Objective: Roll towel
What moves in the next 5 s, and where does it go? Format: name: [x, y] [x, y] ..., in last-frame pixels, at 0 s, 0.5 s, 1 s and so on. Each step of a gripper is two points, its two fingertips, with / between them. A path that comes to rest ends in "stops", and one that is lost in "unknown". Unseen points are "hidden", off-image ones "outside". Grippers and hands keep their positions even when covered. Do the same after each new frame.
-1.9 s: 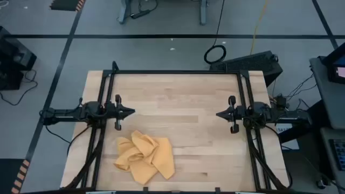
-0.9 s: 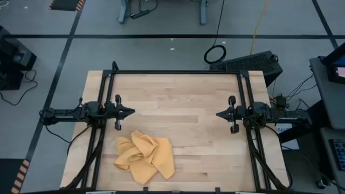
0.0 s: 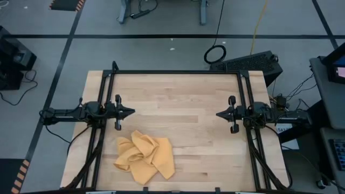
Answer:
robot's left gripper: [135, 111]/[135, 112] [135, 111]/[135, 112] [135, 111]/[135, 112] [135, 111]/[135, 112] [135, 110]/[135, 112] [134, 107]/[134, 108] [127, 98]/[127, 99] [140, 113]/[140, 114] [146, 125]/[146, 126] [154, 132]/[153, 133] [156, 136]/[156, 138]
robot's right gripper: [216, 115]/[216, 115] [216, 115]/[216, 115] [216, 114]/[216, 114] [226, 103]/[226, 103] [212, 101]/[212, 101] [200, 109]/[200, 109] [191, 117]/[191, 117] [180, 132]/[180, 132] [173, 156]/[172, 150] [175, 176]/[171, 168] [170, 170]/[169, 168]

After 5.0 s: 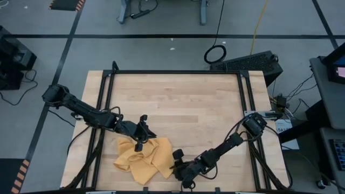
orange towel: [146, 155] [153, 155] [163, 150] [165, 148] [166, 148] [167, 147] [167, 146] [163, 142] [160, 138] [157, 135] [157, 136]
robot's left gripper: [156, 136]/[156, 138] [162, 138]/[161, 140] [162, 135]/[161, 144] [170, 132]/[170, 145] [169, 131]/[170, 134] [170, 126]/[172, 138] [172, 127]/[172, 128] [166, 121]/[167, 121] [155, 106]/[155, 106] [148, 100]/[148, 100] [148, 108]/[148, 108]
robot's right gripper: [170, 170]/[169, 168] [170, 153]/[170, 153] [170, 133]/[170, 133] [168, 127]/[168, 127] [172, 126]/[172, 126] [173, 124]/[173, 124] [175, 128]/[175, 128] [183, 137]/[185, 132] [170, 154]/[170, 148] [178, 145]/[179, 139] [179, 130]/[181, 125]

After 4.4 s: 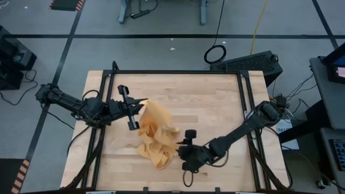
orange towel: [157, 135] [157, 136] [157, 136] [157, 137] [157, 138] [158, 138] [158, 138] [163, 123] [167, 127] [169, 130] [169, 132]
robot's left gripper: [148, 100]/[148, 100] [148, 107]/[148, 107] [148, 108]/[148, 109] [148, 108]/[148, 109] [150, 112]/[150, 113] [150, 113]/[150, 113] [151, 110]/[151, 111] [152, 85]/[152, 85] [157, 110]/[157, 110] [165, 104]/[165, 104] [172, 109]/[172, 109]
robot's right gripper: [176, 148]/[177, 143] [181, 131]/[182, 126] [177, 128]/[179, 121] [174, 128]/[174, 127] [181, 135]/[181, 135] [180, 135]/[180, 130] [180, 131]/[180, 131] [199, 105]/[199, 105] [200, 120]/[200, 120] [202, 137]/[202, 136] [205, 149]/[206, 144]

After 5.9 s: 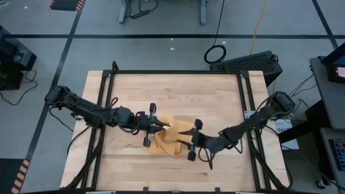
orange towel: [169, 135] [170, 135] [170, 135] [170, 135] [171, 135] [173, 137] [173, 141] stops
robot's left gripper: [171, 127]/[171, 127] [171, 124]/[171, 124] [170, 126]/[170, 126] [170, 125]/[170, 126] [170, 125]/[170, 126] [169, 121]/[169, 122] [165, 121]/[165, 122] [162, 127]/[162, 132] [165, 126]/[165, 126] [170, 119]/[170, 119] [171, 115]/[171, 116]
robot's right gripper: [176, 139]/[178, 133] [169, 146]/[170, 141] [171, 139]/[171, 138] [176, 142]/[176, 139] [175, 134]/[176, 132] [185, 148]/[185, 148] [186, 155]/[186, 155] [182, 150]/[182, 150] [191, 145]/[191, 145] [188, 167]/[188, 160] [183, 154]/[184, 149]

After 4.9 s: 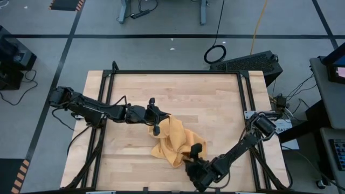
orange towel: [175, 141] [177, 138] [177, 138] [176, 137] [176, 136] [176, 136] [176, 135] [175, 135] [175, 133] [177, 131] [180, 130]
robot's left gripper: [171, 115]/[171, 116] [170, 114]/[170, 114] [170, 115]/[170, 115] [169, 117]/[169, 118] [168, 118]/[168, 119] [168, 118]/[168, 118] [168, 119]/[168, 119] [167, 125]/[167, 125] [169, 133]/[169, 134] [172, 126]/[172, 126] [172, 126]/[172, 126]
robot's right gripper: [183, 158]/[183, 153] [187, 144]/[188, 139] [183, 140]/[184, 135] [186, 136]/[186, 136] [187, 143]/[187, 142] [181, 142]/[181, 137] [181, 137]/[181, 137] [190, 123]/[190, 123] [199, 103]/[199, 103] [200, 105]/[200, 104] [208, 120]/[211, 116]

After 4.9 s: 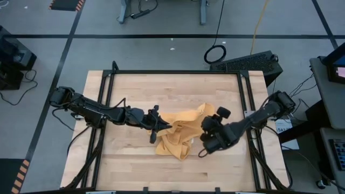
orange towel: [180, 130] [181, 130] [181, 130] [181, 130] [180, 131] [172, 130] [175, 133] [177, 135] [179, 135] stops
robot's left gripper: [172, 126]/[172, 126] [172, 126]/[172, 126] [170, 123]/[170, 123] [168, 121]/[168, 122] [168, 116]/[168, 117] [170, 107]/[170, 107] [169, 112]/[169, 113] [171, 118]/[171, 119] [172, 126]/[172, 126] [171, 129]/[171, 129] [171, 129]/[171, 129]
robot's right gripper: [206, 119]/[208, 115] [211, 117]/[215, 112] [209, 104]/[214, 98] [209, 107]/[213, 103] [204, 122]/[204, 121] [194, 126]/[195, 125] [204, 141]/[207, 136] [211, 143]/[213, 138] [215, 126]/[218, 123] [217, 129]/[221, 126] [218, 130]/[224, 126]

